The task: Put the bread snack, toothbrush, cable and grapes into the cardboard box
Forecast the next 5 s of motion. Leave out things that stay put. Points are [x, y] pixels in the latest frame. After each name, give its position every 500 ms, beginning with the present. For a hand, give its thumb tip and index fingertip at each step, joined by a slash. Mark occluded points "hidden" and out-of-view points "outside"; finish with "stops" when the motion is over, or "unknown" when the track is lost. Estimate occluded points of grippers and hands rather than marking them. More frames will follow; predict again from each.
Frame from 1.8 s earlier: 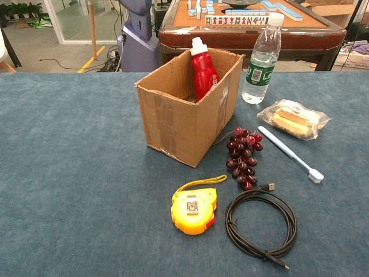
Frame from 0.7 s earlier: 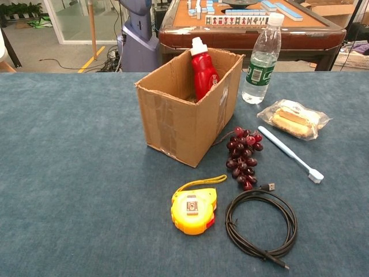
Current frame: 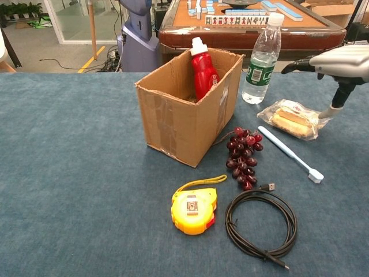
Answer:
wrapped bread snack: [294, 119] [294, 120] [294, 121] [304, 115] [313, 100] [296, 38] [240, 20] [196, 73] [188, 105] stops
right robot hand: [320, 117]/[283, 72] [312, 130]/[274, 90] [308, 140]/[269, 105] [312, 134]/[278, 102] [317, 120]/[285, 89] [296, 62]/[265, 26] [238, 45]/[214, 2] [190, 58]/[189, 14] [204, 49]/[193, 5] [279, 59]/[244, 9] [328, 102]/[289, 61]

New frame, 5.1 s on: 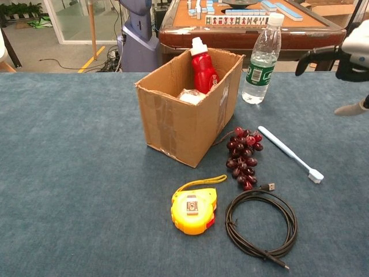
light blue toothbrush: [291, 154] [291, 154] [291, 154] [291, 154] [288, 154] [284, 156] [283, 156] [283, 156] [277, 158] [274, 159] [274, 159]
right robot hand: [336, 113]/[298, 74] [343, 146]/[305, 111] [336, 160]/[302, 128] [327, 169]/[293, 137] [319, 175]/[286, 143] [311, 180]/[279, 146] [308, 179]/[276, 144] [315, 178]/[283, 144] [303, 180]/[272, 146] [298, 176]/[267, 141] [301, 169]/[272, 140]

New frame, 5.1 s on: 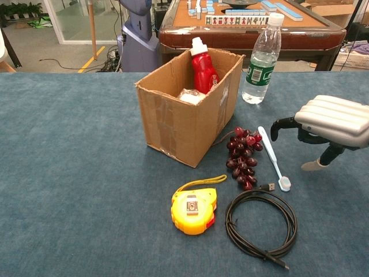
light blue toothbrush: [274, 159] [274, 159] [274, 159] [274, 159] [278, 160] [292, 161] stops
right robot hand: [302, 167]/[274, 140] [290, 147]/[272, 145] [282, 137]/[268, 145] [278, 138]/[264, 147] [286, 140]/[272, 149] [305, 143]/[287, 148] [312, 160]/[286, 141] [308, 166]/[284, 149] [301, 166]/[283, 156] [297, 166]/[284, 159] [295, 167]/[285, 162]

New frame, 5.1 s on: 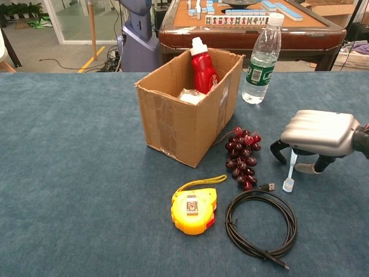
light blue toothbrush: [293, 162] [295, 162] [297, 146] [295, 116] [274, 65] [228, 56] [195, 83] [181, 92] stops
right robot hand: [295, 167]/[285, 163] [296, 167]/[291, 163] [298, 152]/[293, 148] [296, 122]/[290, 117] [276, 72]/[268, 65] [233, 57]/[225, 48] [209, 70]/[195, 46] [225, 81]/[193, 45] [284, 134]/[247, 102] [317, 193]/[280, 169] [331, 224]/[295, 205]

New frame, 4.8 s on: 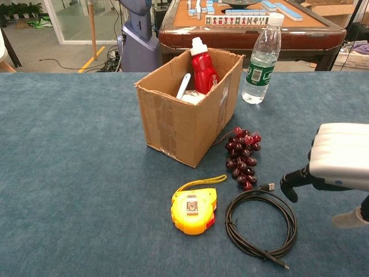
coiled black USB cable: [261, 224] [261, 224] [261, 224] [261, 224] [261, 224] [261, 222] [262, 219] [262, 205] [257, 178] [244, 124] [232, 72]
right robot hand: [333, 221]/[295, 201] [328, 230]/[293, 211] [315, 232]/[286, 217] [304, 234]/[280, 224] [299, 232]/[281, 224] [296, 231]/[291, 226] [298, 228]/[296, 223] [301, 215]/[298, 210] [294, 190]/[292, 183] [282, 138]/[281, 131] [266, 88]/[267, 78]

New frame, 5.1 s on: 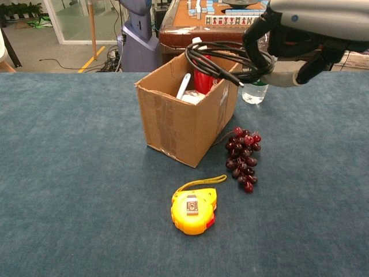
coiled black USB cable: [229, 62] [221, 44] [220, 51] [204, 86] stops
bunch of dark red grapes: [243, 157] [243, 157] [243, 157] [243, 157] [243, 157] [243, 157] [243, 157] [243, 157] [244, 159] [247, 161] [256, 168]
right robot hand: [263, 78]/[264, 68] [247, 58]/[247, 47] [244, 61]/[240, 46] [249, 66]/[225, 33] [280, 93]/[247, 57] [283, 133]/[249, 104] [271, 154]/[238, 132] [260, 155]/[232, 141] [262, 157]/[236, 145] [266, 162]/[240, 144] [269, 162]/[253, 147]

